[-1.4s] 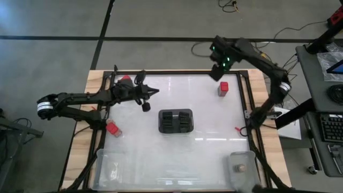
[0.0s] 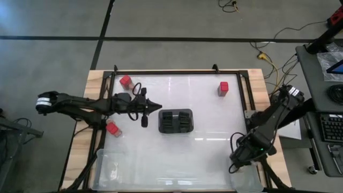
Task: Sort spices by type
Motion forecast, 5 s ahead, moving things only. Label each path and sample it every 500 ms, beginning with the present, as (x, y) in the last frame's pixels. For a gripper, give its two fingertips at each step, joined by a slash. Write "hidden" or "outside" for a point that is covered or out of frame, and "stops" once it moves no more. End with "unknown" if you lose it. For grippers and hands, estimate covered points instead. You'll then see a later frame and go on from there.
small round jar of brown spice: (240, 168) (243, 167) (247, 167) (249, 166) (248, 166) (247, 167) (246, 167) stops
robot's left gripper: (162, 106)/(162, 106) (164, 107)/(164, 108) (164, 107)/(164, 107) (164, 107)/(164, 107) (164, 107)/(164, 107) (164, 107)/(164, 107) (164, 107)/(164, 107) (164, 107)/(164, 107) (164, 107)/(164, 107) (160, 104)/(160, 104) (137, 93)/(140, 96)
robot's right gripper: (252, 164)/(258, 162) (251, 169)/(257, 167) (247, 170)/(253, 168) (247, 169)/(253, 166) (246, 169)/(252, 167) (245, 171)/(251, 169) (245, 170)/(251, 167) (244, 172)/(250, 169) (243, 172)/(251, 169) (235, 160)/(244, 156) (219, 131)/(225, 123)

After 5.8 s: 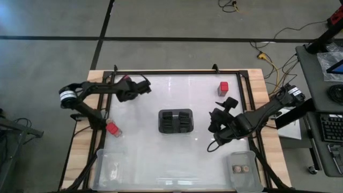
robot's left gripper: (130, 90)/(136, 88) (131, 89)/(135, 84) (127, 91)/(131, 87) (125, 96)/(128, 91) (123, 94)/(129, 92) (122, 83)/(127, 88) (118, 88)/(122, 94) (118, 87)/(121, 93) (119, 90)/(121, 96) (125, 89)/(127, 95) (131, 92)/(132, 98)
robot's right gripper: (210, 111)/(216, 103) (211, 110)/(217, 101) (209, 111)/(214, 103) (208, 112)/(214, 103) (209, 112)/(215, 103) (209, 115)/(214, 105) (209, 119)/(214, 108) (209, 122)/(214, 112) stops

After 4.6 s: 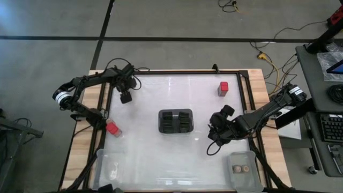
robot's left gripper: (125, 89)/(127, 95) (134, 93)/(134, 99) (142, 93)/(144, 100) (123, 96)/(129, 99) (126, 101)/(127, 101) (132, 97)/(133, 98) (132, 95)/(138, 98) (133, 96)/(141, 100) (135, 97)/(141, 99) (143, 90)/(147, 93) (167, 82)/(170, 86)

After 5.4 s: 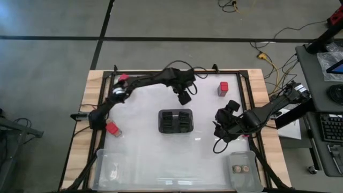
robot's left gripper: (181, 91)/(183, 95) (186, 94)/(189, 99) (188, 95)/(192, 100) (185, 90)/(189, 97) (173, 90)/(176, 97) (159, 94)/(163, 101) (152, 98)/(155, 106) stops
robot's right gripper: (214, 121)/(219, 110) (214, 121)/(218, 111) (211, 121)/(215, 110) (208, 119)/(210, 108) (194, 110)/(195, 98) (187, 98)/(193, 91) (186, 101)/(194, 95) (186, 102)/(194, 98) stops

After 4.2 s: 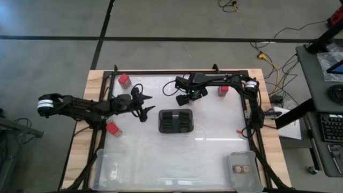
robot's right gripper: (187, 102)/(193, 100) (187, 102)/(194, 99) (188, 101)/(193, 100) (189, 99)/(194, 97) (203, 130)/(208, 127) (233, 165)/(239, 164) (243, 176)/(250, 174) (242, 178)/(248, 177) (241, 179)/(247, 177) (239, 181)/(246, 179) (238, 181)/(246, 179)

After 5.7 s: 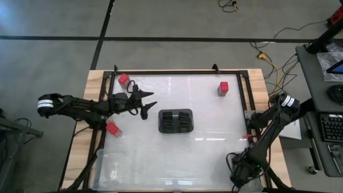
robot's left gripper: (154, 94)/(157, 102) (154, 94)/(157, 102) (154, 94)/(157, 102) (154, 94)/(157, 102) (156, 95)/(158, 103) (150, 98)/(152, 106) (136, 107)/(138, 114) (125, 116)/(129, 123) (117, 113)/(121, 118) (110, 117)/(110, 118) (107, 121)/(107, 121)
robot's right gripper: (249, 182)/(254, 178) (248, 183)/(251, 180) (244, 182)/(247, 180) (242, 183)/(245, 181) (240, 180)/(244, 178) (214, 146)/(216, 144) (200, 128)/(203, 122) (200, 123)/(203, 115) (203, 125)/(206, 116) (207, 126)/(210, 118) (207, 125)/(210, 116)

